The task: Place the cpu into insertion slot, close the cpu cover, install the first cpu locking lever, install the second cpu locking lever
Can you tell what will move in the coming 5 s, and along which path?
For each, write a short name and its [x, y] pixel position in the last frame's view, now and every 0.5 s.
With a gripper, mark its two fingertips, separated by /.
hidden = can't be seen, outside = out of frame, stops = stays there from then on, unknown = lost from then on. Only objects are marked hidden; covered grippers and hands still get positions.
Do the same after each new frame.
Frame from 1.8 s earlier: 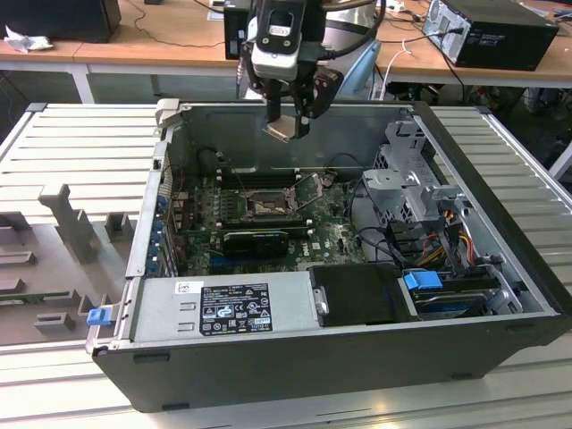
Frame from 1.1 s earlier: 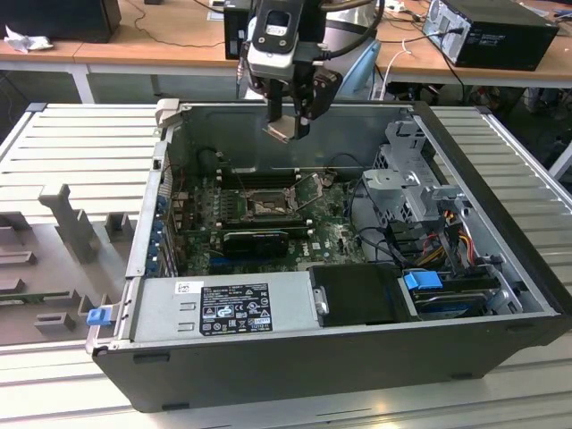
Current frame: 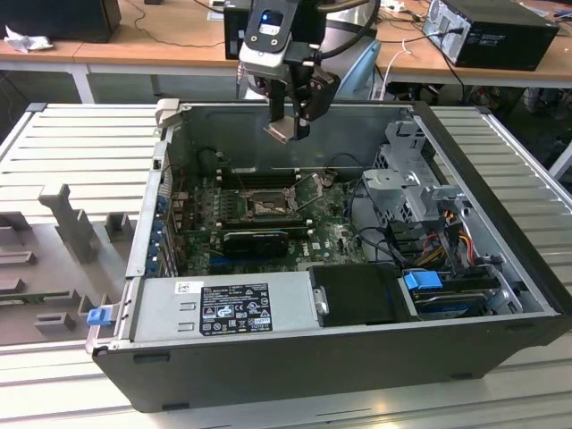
silver square CPU: [285, 130] [285, 130] [285, 130] [286, 131] [286, 131] [287, 131] [287, 132] [288, 133] [288, 139] [288, 143] [289, 148]
gripper: [299, 138]/[278, 123] [299, 138]/[279, 123] [298, 139]/[280, 123] [298, 140]/[281, 123] [298, 140]/[282, 124] [297, 141]/[283, 124] [297, 142]/[285, 125] [296, 144]/[285, 126] [296, 149]/[284, 131] [295, 152]/[285, 134] [293, 158]/[287, 140]

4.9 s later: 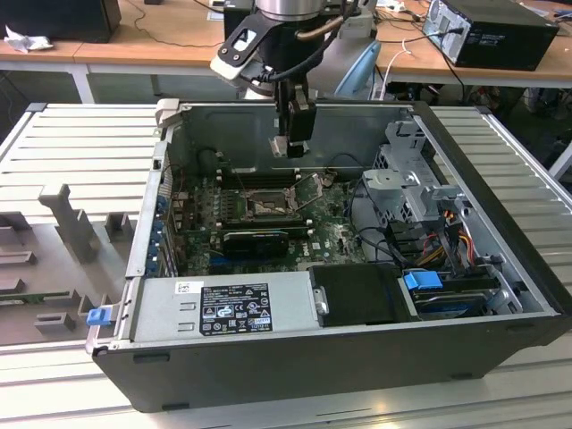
silver square CPU: [289, 147] [288, 152] [287, 158] [286, 163] [284, 168] [280, 174] [277, 179] [273, 184] [272, 187] [272, 190] [272, 193]
gripper: [293, 157]/[287, 139] [292, 163]/[287, 144] [291, 169]/[287, 150] [289, 175]/[285, 156] [288, 180]/[284, 161] [284, 187]/[281, 168] [278, 191]/[275, 172] [275, 195]/[272, 176] [274, 200]/[271, 181] [273, 202]/[270, 184] [273, 204]/[270, 186]

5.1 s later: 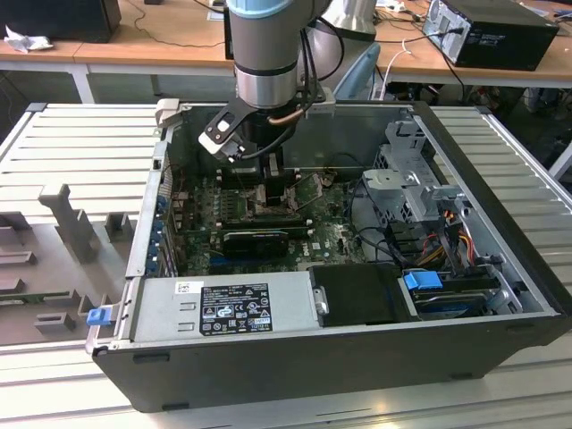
gripper: [273, 205]/[270, 187] [272, 207]/[270, 189] [271, 209]/[269, 191] [270, 211]/[268, 193] [270, 212]/[268, 195] [270, 213]/[268, 195] [270, 214]/[268, 196] [270, 214]/[268, 196] [270, 212]/[268, 191] [270, 207]/[269, 194] [269, 200]/[269, 199]

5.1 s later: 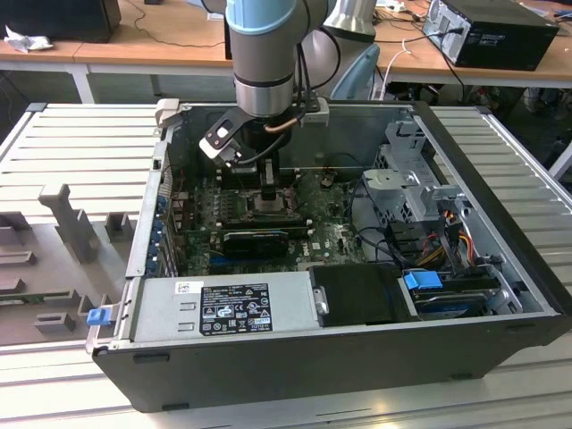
gripper: [269, 199]/[269, 199] [269, 198]/[269, 198] [269, 196]/[269, 196] [269, 194]/[269, 194] [269, 192]/[269, 192] [273, 192]/[273, 192] [280, 193]/[280, 192] [283, 191]/[283, 191] [284, 180]/[284, 179] [287, 178]/[287, 178] [295, 176]/[295, 176]

